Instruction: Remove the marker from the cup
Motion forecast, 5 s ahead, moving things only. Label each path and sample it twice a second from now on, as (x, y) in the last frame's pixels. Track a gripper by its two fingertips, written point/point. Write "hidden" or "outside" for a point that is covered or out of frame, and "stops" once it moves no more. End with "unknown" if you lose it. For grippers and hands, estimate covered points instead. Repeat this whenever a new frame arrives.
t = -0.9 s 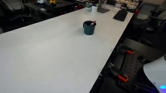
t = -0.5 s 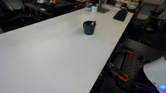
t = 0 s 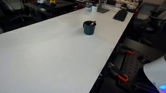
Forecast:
gripper: outside (107, 3)/(106, 4) (104, 11)/(106, 14) (104, 11)/(106, 14) (95, 11)/(96, 15) (92, 16)/(93, 20) (94, 18)/(94, 21) (95, 21)/(95, 24) (96, 23)/(96, 24) (98, 24)/(98, 24) (97, 19)/(98, 20)

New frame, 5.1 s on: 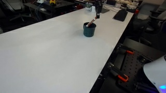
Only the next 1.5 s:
brown and white marker: (91, 22) (91, 16) (85, 26) (83, 36)
gripper: (97, 17)/(98, 18) (98, 11)/(99, 11) (92, 21)/(93, 22) (91, 34)/(92, 35)

